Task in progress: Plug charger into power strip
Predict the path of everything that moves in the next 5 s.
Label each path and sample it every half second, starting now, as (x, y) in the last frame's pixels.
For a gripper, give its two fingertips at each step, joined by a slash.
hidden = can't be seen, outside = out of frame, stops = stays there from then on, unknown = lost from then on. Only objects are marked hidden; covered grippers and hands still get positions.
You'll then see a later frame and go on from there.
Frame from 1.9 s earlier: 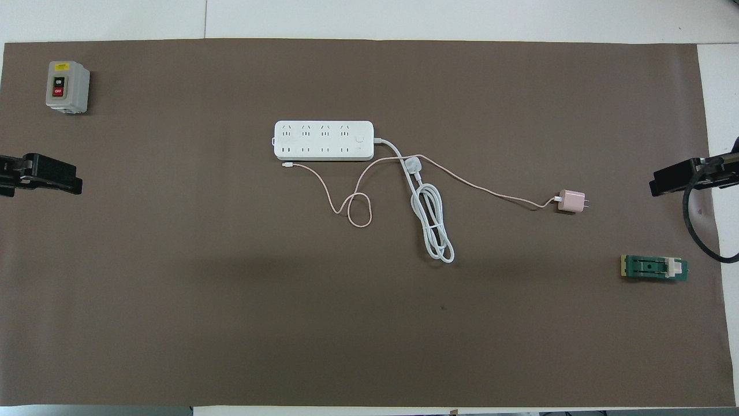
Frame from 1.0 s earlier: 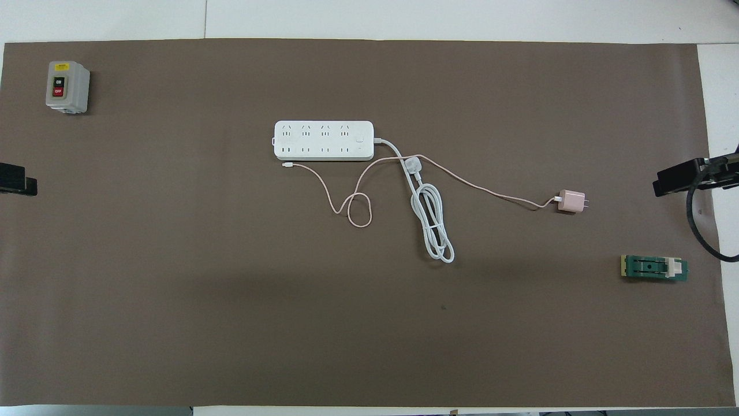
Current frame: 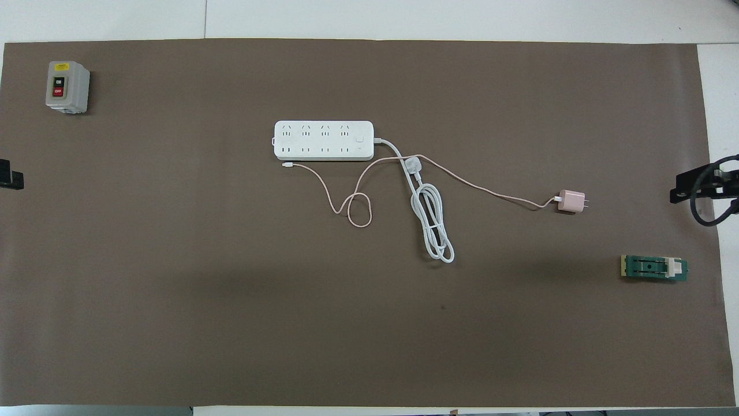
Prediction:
pink charger: (572, 201) (572, 201) (572, 201) (572, 201) (572, 201) (572, 201) (572, 201) (572, 201) (571, 201) (568, 199) (536, 180)
robot's left gripper: (14, 182)/outside (30, 183)/outside (63, 185)/outside (125, 177)/(74, 182) (226, 156)/(198, 169) (266, 90)/(267, 118) (277, 89)/(288, 110) (295, 133)/(307, 149) (308, 162)/(315, 177) (316, 173)/(321, 185) (320, 174)/(325, 186)
robot's right gripper: (733, 207)/(675, 197) (675, 219)/(638, 184) (619, 208)/(606, 165) (596, 208)/(590, 166) (583, 223)/(576, 183) (580, 223)/(575, 183) (573, 222)/(570, 183) (573, 218)/(572, 179) (567, 212)/(567, 191) (565, 212)/(564, 191) (540, 185)/(536, 162)

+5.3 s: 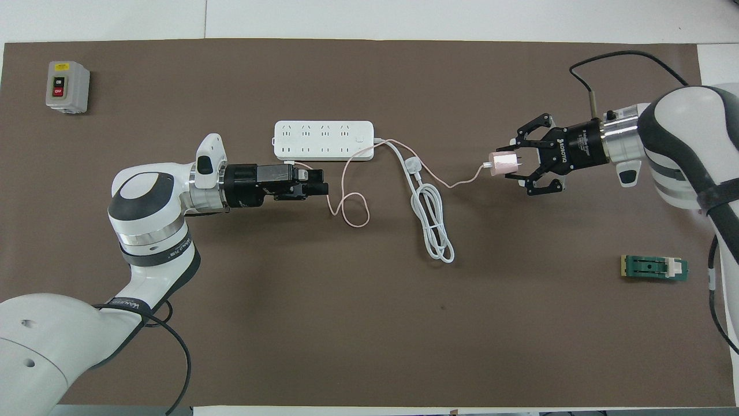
pink charger: (503, 163) (436, 151) (381, 162) (350, 171) stops
robot's left gripper: (321, 175)/(326, 186) (321, 173)/(327, 185) (328, 170)/(334, 184) (330, 172)/(336, 184) (324, 168)/(330, 180) (310, 161)/(318, 173) (330, 165)/(337, 176) (335, 167)/(342, 178) (334, 161)/(340, 175) stops
robot's right gripper: (504, 176)/(499, 153) (429, 164)/(426, 139) (374, 179)/(371, 154) (353, 184)/(349, 159) stops

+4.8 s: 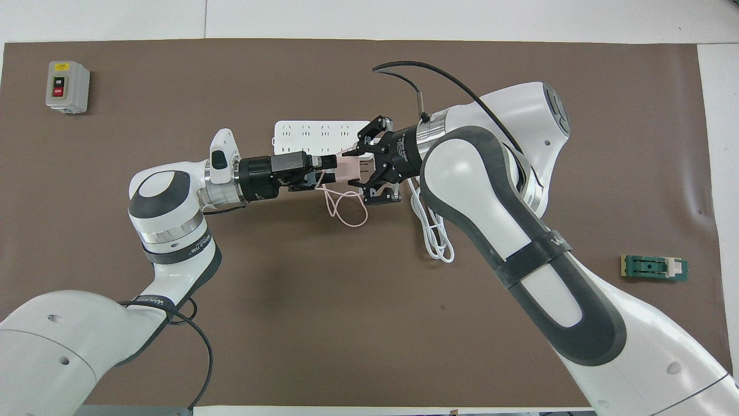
pink charger: (348, 168) (348, 168) (348, 169) (333, 155) (257, 134) (161, 143) (62, 165) (21, 163) (37, 159) (85, 153) (156, 140)
robot's left gripper: (335, 160)/(339, 173) (340, 163)/(344, 174) (349, 167)/(350, 170) (337, 156)/(336, 158) (260, 135)/(256, 138) (139, 159)/(131, 162) (53, 163)/(44, 167) (24, 167)/(10, 169) (29, 167)/(13, 168) (95, 150)/(77, 158) (161, 139)/(147, 152)
robot's right gripper: (350, 182)/(348, 157) (350, 182)/(348, 157) (351, 182)/(348, 156) (361, 184)/(358, 139) (435, 149)/(436, 99) (509, 160)/(498, 109) (587, 178)/(551, 141) (656, 172)/(601, 165) (708, 180)/(645, 188) (725, 202)/(660, 210) (730, 201)/(665, 208)

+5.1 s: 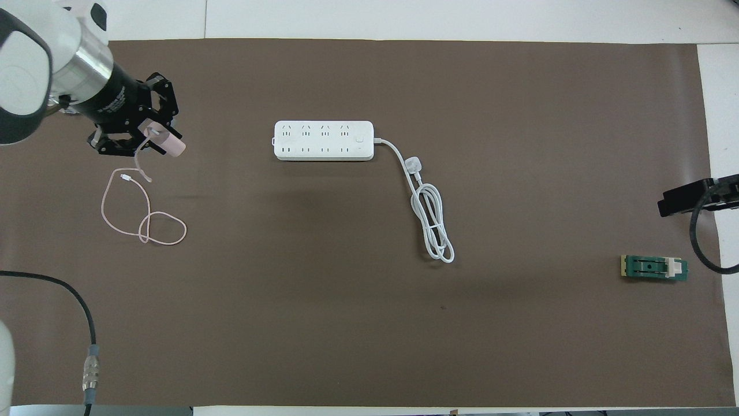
pink charger: (164, 139) (238, 122) (269, 123) (276, 137) (282, 142) stops
robot's left gripper: (171, 136)/(158, 150) (250, 117)/(245, 131) (277, 123)/(276, 137) (276, 132)/(276, 146) (286, 138)/(287, 152) stops

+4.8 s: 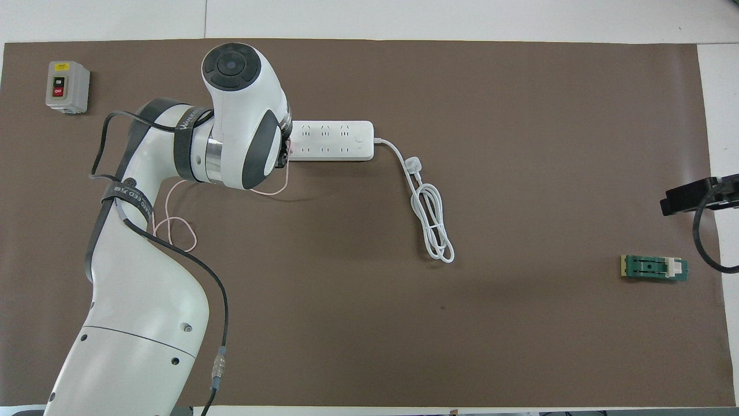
robot's left gripper: (284, 138)/(284, 152) (285, 141)/(285, 154) (285, 141)/(285, 154) (286, 141)/(286, 154) (286, 142)/(286, 155) (287, 142)/(286, 155) (284, 134)/(284, 155) (242, 92)/(240, 137) (186, 86)/(160, 130) (106, 100)/(58, 133) (62, 113)/(5, 142)

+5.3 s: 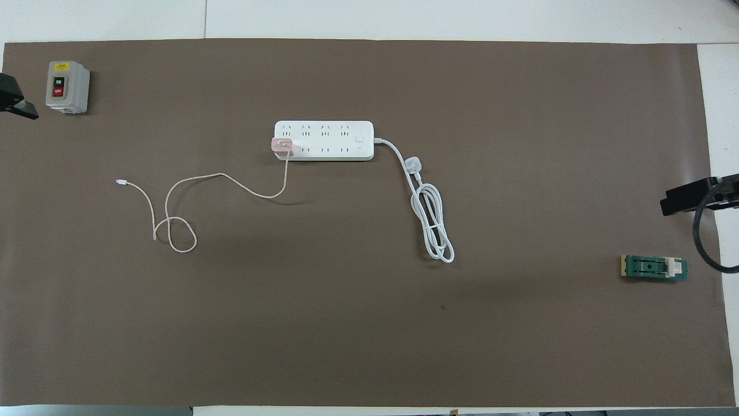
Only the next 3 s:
robot's left gripper: (28, 112)/outside (2, 135)/outside (18, 173)/outside (66, 181)/(0, 194) (92, 191)/(28, 194) (110, 195)/(47, 195) (111, 194)/(47, 195)

